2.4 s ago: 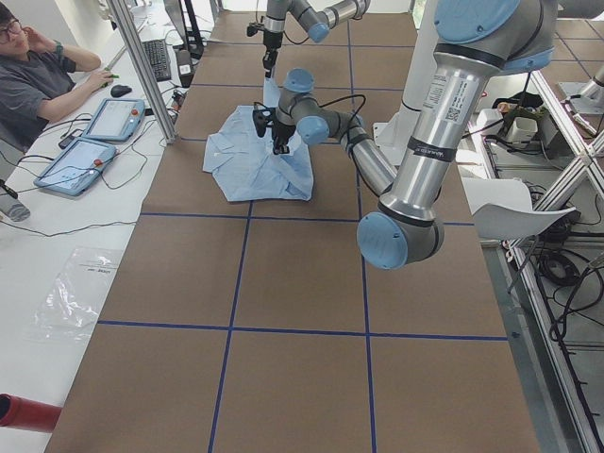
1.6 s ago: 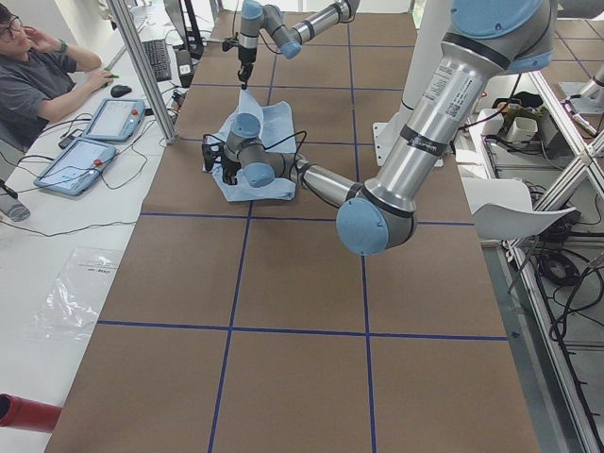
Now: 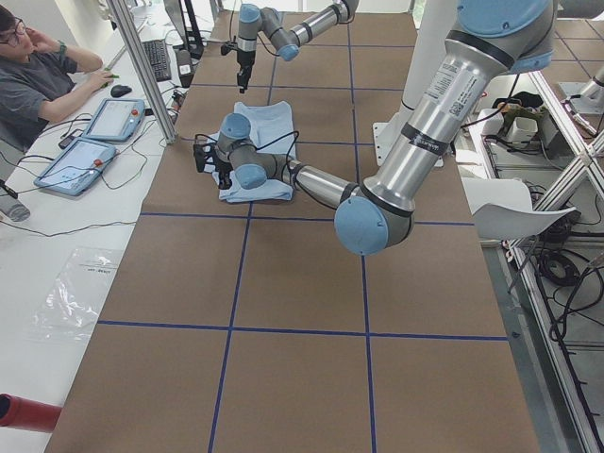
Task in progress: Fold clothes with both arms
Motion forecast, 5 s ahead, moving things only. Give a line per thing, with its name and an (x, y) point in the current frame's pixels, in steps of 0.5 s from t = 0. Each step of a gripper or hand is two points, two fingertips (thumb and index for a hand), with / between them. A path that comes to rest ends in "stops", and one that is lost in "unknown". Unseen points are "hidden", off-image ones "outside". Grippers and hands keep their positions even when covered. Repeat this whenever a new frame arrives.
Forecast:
light blue shirt: (254, 153) (254, 153) (254, 153) (254, 153) (255, 153) (255, 153) (262, 146) (286, 128) (308, 114) (324, 112) (330, 111)
robot's left gripper: (221, 187)/(219, 172) (230, 184)/(226, 161) (232, 181)/(228, 158) (232, 182)/(228, 159) (232, 184)/(228, 161) (232, 185)/(228, 162) (232, 185)/(228, 162) (234, 186)/(229, 163) (235, 183)/(230, 160) (237, 180)/(233, 157) (263, 167)/(258, 146)
robot's right gripper: (243, 94)/(246, 90) (263, 98)/(267, 90) (288, 103)/(290, 95) (288, 109)/(290, 101) (284, 111)/(285, 104) (283, 108)/(283, 108) (292, 98)/(292, 98) (316, 77)/(316, 77) (360, 72)/(360, 72) (390, 79)/(387, 77) (361, 84)/(355, 80)

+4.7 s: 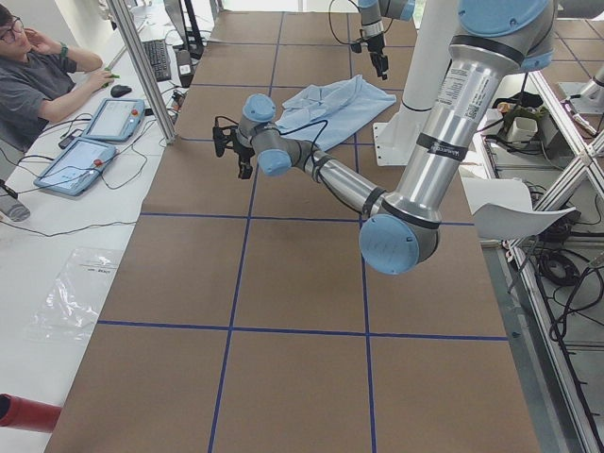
light blue shirt: (330, 111) (330, 111) (330, 111) (330, 111) (330, 111) (326, 115) (315, 123) (300, 130) (285, 137) stops
robot's left gripper: (242, 176)/(238, 153) (281, 162)/(275, 142) (314, 151)/(308, 134) (319, 155)/(314, 140) (317, 153)/(315, 149) (307, 146)/(307, 146) (270, 155)/(270, 155) (230, 155)/(230, 154) (215, 154)/(215, 154) (203, 159)/(202, 149) (205, 180)/(205, 159)
robot's right gripper: (384, 81)/(379, 79) (346, 80)/(341, 76) (322, 72)/(320, 67) (320, 72)/(318, 67) (320, 73)/(318, 68) (319, 74)/(317, 70) (318, 77)/(316, 72) (316, 79)/(314, 73) (316, 81)/(314, 75) (310, 91)/(308, 85) (306, 109)/(304, 100)

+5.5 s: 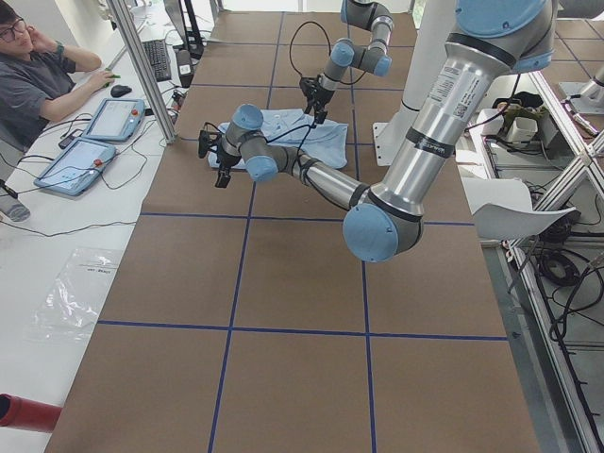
robot's right gripper: (312, 128)/(307, 114) (311, 140)/(303, 125) (316, 144)/(308, 129) (317, 144)/(309, 129) (316, 142)/(307, 126) (313, 137)/(304, 122) (309, 127)/(300, 112) (313, 102)/(305, 87) (307, 85)/(299, 70) (284, 107)/(277, 92) (270, 126)/(264, 112)

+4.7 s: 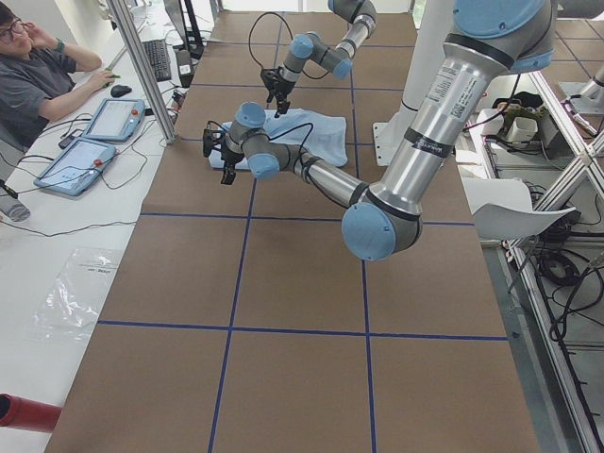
robot's left gripper: (223, 182)/(224, 161) (224, 184)/(224, 162) (223, 184)/(224, 162) (223, 182)/(224, 161) (224, 182)/(224, 160) (227, 179)/(227, 157) (278, 158)/(274, 137) (329, 157)/(321, 139) (338, 164)/(329, 149) (338, 161)/(333, 152) (338, 156)/(335, 151)
robot's right gripper: (277, 117)/(270, 102) (268, 128)/(263, 116) (264, 125)/(262, 122) (257, 112)/(257, 112) (259, 103)/(257, 99) (261, 103)/(256, 91) (274, 100)/(270, 90) (283, 100)/(280, 91) stops

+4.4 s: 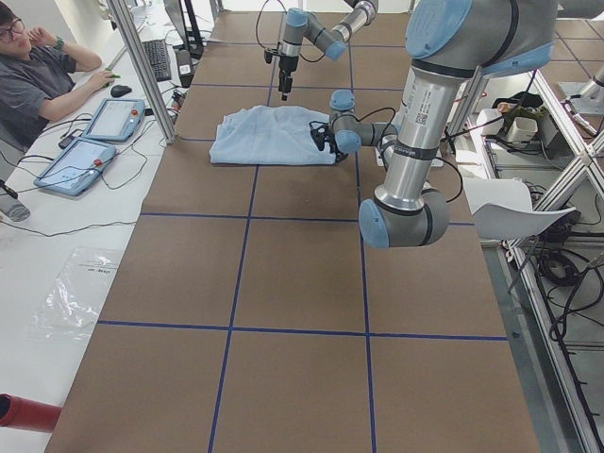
hand on the left: (30, 40)/(25, 32) (30, 40)/(25, 32) (31, 40)/(26, 32) (32, 39)/(26, 31) (33, 39)/(27, 30) (39, 31)/(31, 21) (47, 20)/(37, 9) (51, 17)/(40, 7) (49, 21)/(38, 13) (46, 17)/(35, 8) (47, 16)/(33, 7)
robot's left gripper: (337, 161)/(332, 152) (339, 158)/(334, 151) (337, 149)/(337, 149) stops
robot's right gripper: (284, 101)/(281, 92) (284, 101)/(281, 93) (290, 107)/(288, 99) (313, 124)/(314, 116) (326, 126)/(333, 116) (334, 128)/(343, 118) (337, 129)/(345, 118) stops

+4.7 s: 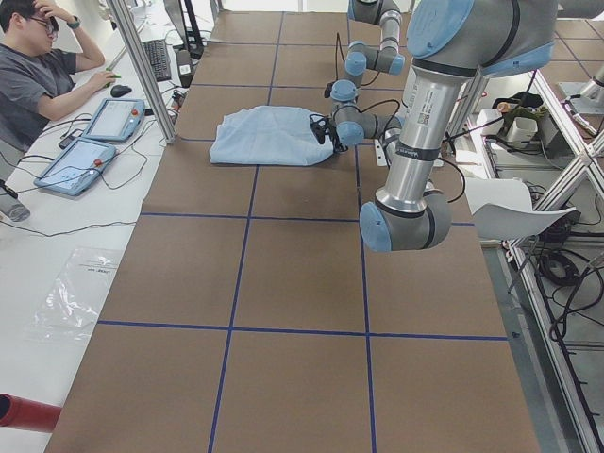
light blue shirt: (275, 137) (275, 137) (275, 137) (275, 137) (275, 137) (280, 137) (292, 137) (304, 137) (308, 138) (306, 139) (300, 140)
robot's left gripper: (336, 152)/(336, 152) (336, 152)/(335, 152) (335, 152)/(335, 152) (335, 153)/(335, 153) (335, 154)/(335, 154) (335, 154)/(335, 153) (337, 147)/(337, 147) (360, 134)/(359, 134) (378, 128)/(378, 128) (351, 130)/(351, 129) (309, 133)/(309, 133)
robot's right gripper: (339, 132)/(347, 121) (340, 132)/(348, 122) (340, 132)/(347, 122) (339, 131)/(345, 123) (339, 129)/(342, 126) (339, 127)/(340, 127) (339, 121)/(339, 121) (354, 108)/(354, 108) (366, 98)/(366, 98) (337, 95)/(338, 95) (299, 98)/(299, 98)

